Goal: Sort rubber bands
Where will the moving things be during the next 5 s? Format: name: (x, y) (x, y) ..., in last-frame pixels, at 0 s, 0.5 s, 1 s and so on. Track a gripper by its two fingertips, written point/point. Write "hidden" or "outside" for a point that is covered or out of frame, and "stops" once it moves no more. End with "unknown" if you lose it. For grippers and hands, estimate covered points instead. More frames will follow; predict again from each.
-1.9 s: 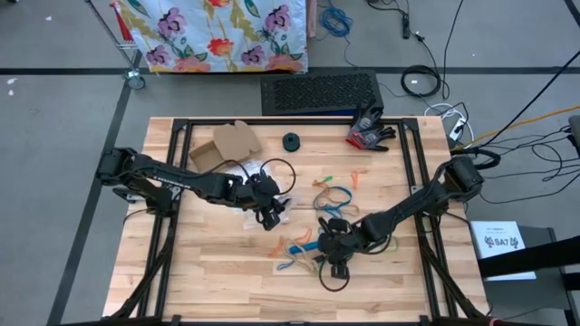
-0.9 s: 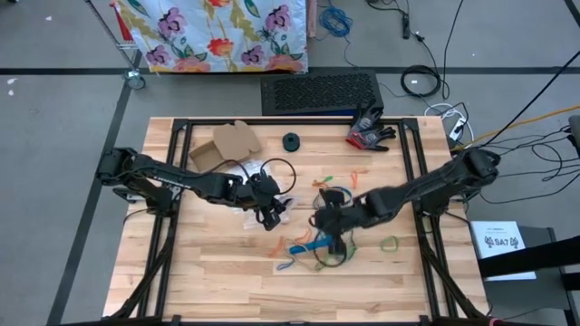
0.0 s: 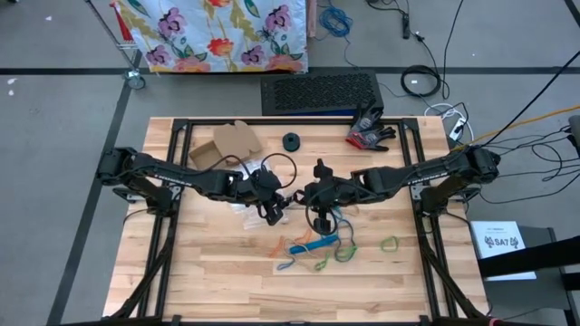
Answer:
robot's right gripper: (300, 203)/(300, 203) (300, 203)/(300, 203) (300, 203)/(300, 203) (300, 203)/(300, 203) (288, 198)/(288, 198) (290, 210)/(290, 210) (292, 197)/(292, 197) (296, 205)/(296, 205) (291, 201)/(292, 194) (293, 198)/(293, 191) (297, 209)/(296, 202)

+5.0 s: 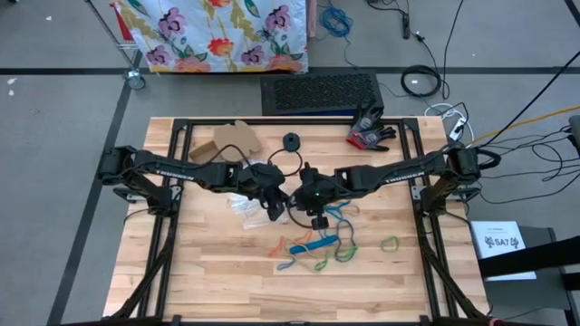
clear plastic bag with dark rubber bands: (290, 207) (295, 209) (297, 212) (298, 212) (297, 208) (293, 206) (288, 207) (283, 207) (279, 207) stops
robot's left gripper: (289, 198)/(289, 198) (290, 194)/(290, 194) (292, 195)/(292, 196) (291, 195)/(293, 202) (280, 183)/(283, 192) (264, 195)/(266, 202) (264, 197)/(266, 204) (265, 201)/(266, 203) stops
robot's right gripper: (297, 209)/(296, 202) (294, 207)/(294, 207) (300, 209)/(300, 209) (300, 209)/(300, 209) (299, 202)/(299, 202) (296, 199)/(296, 199) (290, 201)/(290, 201) (287, 201)/(287, 201) (288, 202)/(288, 200) (275, 201)/(275, 192) (267, 205)/(266, 196)

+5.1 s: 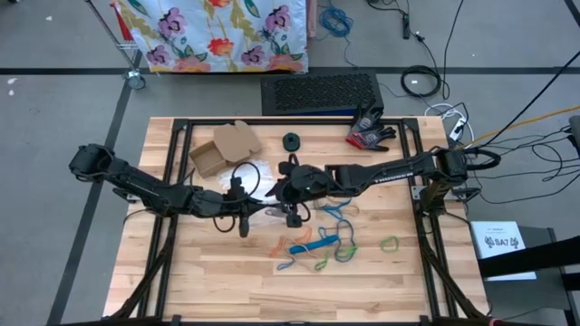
clear plastic bag with dark rubber bands: (277, 209) (278, 210) (278, 210) (279, 209) (279, 208) (274, 208) (268, 207) (263, 202) (263, 201) (265, 203) (267, 205)
robot's left gripper: (269, 205)/(269, 205) (270, 204)/(270, 204) (270, 204)/(270, 204) (270, 204)/(270, 204) (270, 204)/(270, 204) (270, 204)/(270, 204) (269, 203)/(269, 203) (264, 193)/(264, 193) (261, 192)/(261, 192) (259, 196)/(259, 196) (261, 199)/(261, 199)
robot's right gripper: (267, 205)/(266, 196) (268, 205)/(267, 197) (268, 206)/(267, 197) (267, 203)/(266, 198) (265, 201)/(265, 200) (269, 203)/(269, 201) (277, 205)/(277, 204) (291, 208)/(291, 207) (293, 212)/(293, 211) (281, 210)/(280, 200) (275, 199)/(275, 195)

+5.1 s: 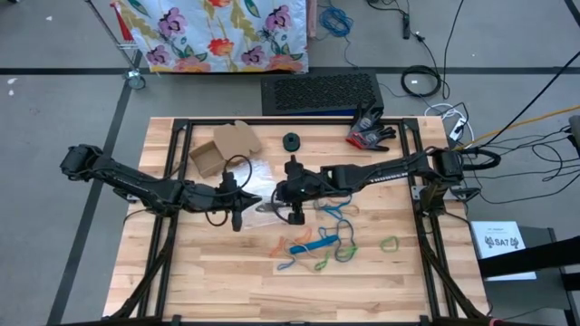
clear plastic bag with dark rubber bands: (267, 206) (294, 186) (327, 158) (319, 153) (324, 150) stops
robot's left gripper: (261, 199)/(262, 199) (259, 191)/(261, 198) (257, 182)/(260, 189) (255, 168)/(259, 175) (255, 170)/(260, 176) (255, 170)/(260, 176) (257, 176)/(261, 182) (258, 179)/(262, 186) (259, 184)/(262, 191) stops
robot's right gripper: (275, 197)/(275, 196) (292, 185)/(292, 185) (333, 156)/(333, 156) (322, 145)/(322, 145) (329, 139)/(329, 139) (326, 137)/(330, 131) (311, 153)/(314, 145) (280, 175)/(281, 168) (278, 186)/(278, 179) (281, 184)/(281, 184) (286, 186)/(286, 186)

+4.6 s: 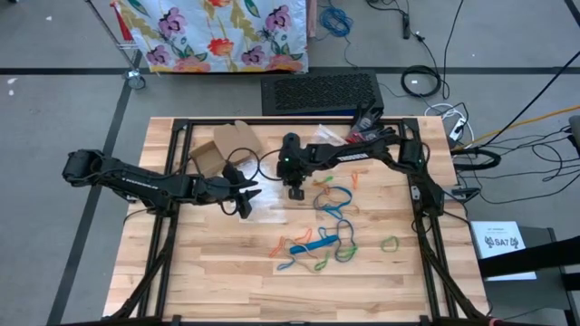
empty clear zip bag: (266, 206) (268, 205) (268, 203) (265, 201) (264, 200) (266, 204) (268, 209) (270, 214) (271, 216) (272, 218) (273, 212)
robot's right gripper: (284, 183)/(284, 183) (287, 186)/(287, 186) (284, 189)/(284, 189) (279, 190)/(279, 190) (276, 192)/(276, 192) (274, 192)/(274, 192) (284, 194)/(284, 194) (290, 195)/(290, 195) (289, 198)/(289, 190) (289, 205)/(289, 197) (287, 188)/(287, 188)

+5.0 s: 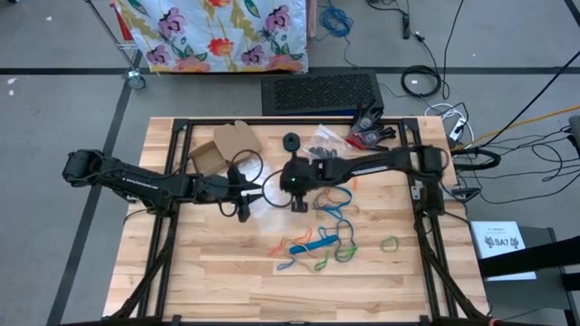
robot's left gripper: (262, 187)/(264, 195) (267, 187)/(270, 194) (271, 181)/(274, 187) (272, 190)/(274, 195) (272, 198)/(272, 200) (265, 202)/(265, 202) (265, 205)/(265, 205) (266, 204)/(266, 204) (269, 200)/(269, 201) (271, 199)/(272, 203) (274, 195)/(274, 198)
robot's right gripper: (287, 188)/(287, 188) (285, 183)/(285, 183) (290, 184)/(290, 184) (287, 188)/(287, 188) (283, 187)/(283, 187) (279, 199)/(279, 195) (274, 197)/(274, 189) (274, 194)/(273, 187) (274, 195)/(274, 195) (280, 195)/(280, 195) (276, 199)/(276, 199)

